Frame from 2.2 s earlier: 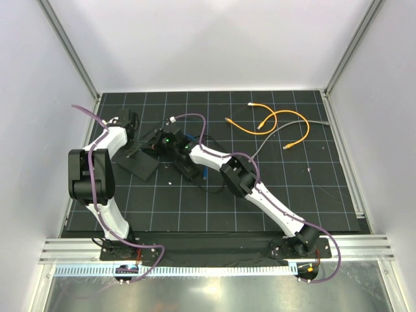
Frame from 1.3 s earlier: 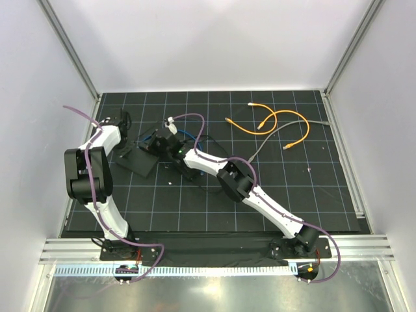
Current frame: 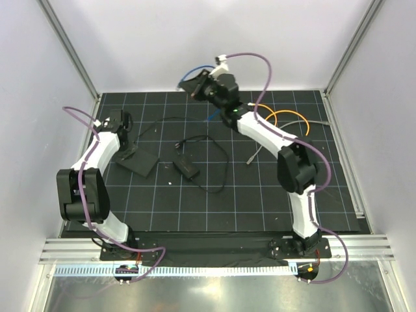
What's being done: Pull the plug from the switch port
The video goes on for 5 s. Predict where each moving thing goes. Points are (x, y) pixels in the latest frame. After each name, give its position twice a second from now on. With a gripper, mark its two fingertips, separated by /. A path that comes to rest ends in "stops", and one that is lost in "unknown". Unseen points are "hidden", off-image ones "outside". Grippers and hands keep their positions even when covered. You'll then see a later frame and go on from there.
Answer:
black network switch: (138, 161) (138, 161) (138, 161) (138, 161) (138, 161) (138, 161) (138, 161) (138, 161) (137, 163) (135, 169) (135, 172)
blue ethernet cable: (207, 86) (251, 89) (283, 100) (282, 113) stops
right gripper: (180, 88)/(181, 84) (215, 96)/(216, 92) (242, 106)/(244, 102) (222, 108)/(225, 98) (176, 121)/(180, 108) (147, 141)/(151, 129) (141, 146)/(145, 135) (142, 148)/(146, 138) (143, 153)/(147, 143) (137, 149)/(142, 139) (134, 149)/(139, 140)

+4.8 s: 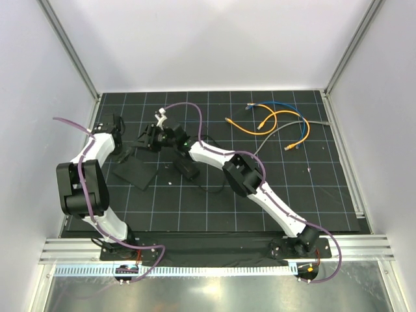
right gripper: (134, 147)/(138, 137) (135, 153)/(140, 143) (136, 155)/(140, 146) (138, 155)/(142, 147) (137, 155)/(141, 147) (138, 154)/(142, 147) (137, 157)/(140, 150) (138, 156)/(140, 151) (138, 154)/(140, 149) (138, 152)/(140, 148) (150, 141)/(150, 137)

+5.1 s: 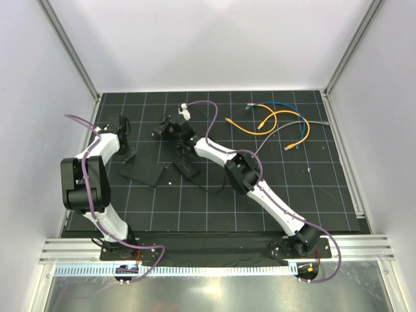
black network switch: (142, 171) (142, 171) (142, 171) (142, 171) (142, 171) (142, 171) (142, 171) (143, 170) (146, 165) (142, 161) (143, 159)
black power cord with adapter: (192, 151) (195, 153) (198, 156) (198, 158) stops
left gripper: (124, 162)/(135, 155) (122, 169)/(134, 161) (123, 177)/(134, 169) (125, 184)/(135, 175) (127, 191)/(135, 181) (128, 193)/(136, 182) (128, 192)/(137, 180) (129, 184)/(137, 172) (126, 172)/(135, 162) (120, 155)/(130, 144) (117, 159)/(128, 146)
right gripper: (154, 136)/(153, 133) (173, 138)/(171, 135) (189, 151)/(186, 148) (179, 150)/(175, 145) (169, 148)/(164, 142) (167, 154)/(160, 148) (167, 160)/(159, 157) (166, 164)/(158, 160) (166, 165)/(157, 160) (165, 166)/(156, 161) (163, 162)/(154, 157)

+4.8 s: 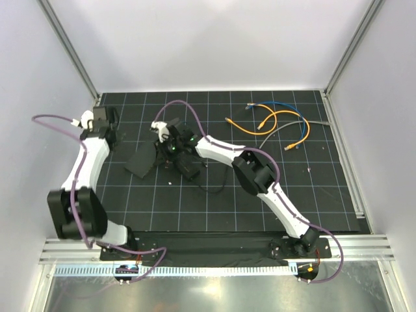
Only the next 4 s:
black network switch: (142, 159) (145, 160) (146, 160) (147, 159) (143, 152) (140, 148) stops
left gripper: (113, 147)/(124, 136) (127, 186)/(138, 167) (131, 192)/(142, 172) (132, 187)/(143, 168) (123, 172)/(134, 155) (117, 161)/(128, 144) (117, 158)/(128, 139) (121, 153)/(133, 135) (135, 155)/(149, 139)
right gripper: (164, 166)/(155, 161) (161, 152)/(152, 148) (161, 155)/(153, 150) (166, 155)/(158, 151) (167, 154)/(159, 149) (166, 155)/(158, 149) (163, 155)/(155, 149) (167, 152)/(159, 143) (181, 141)/(177, 127)

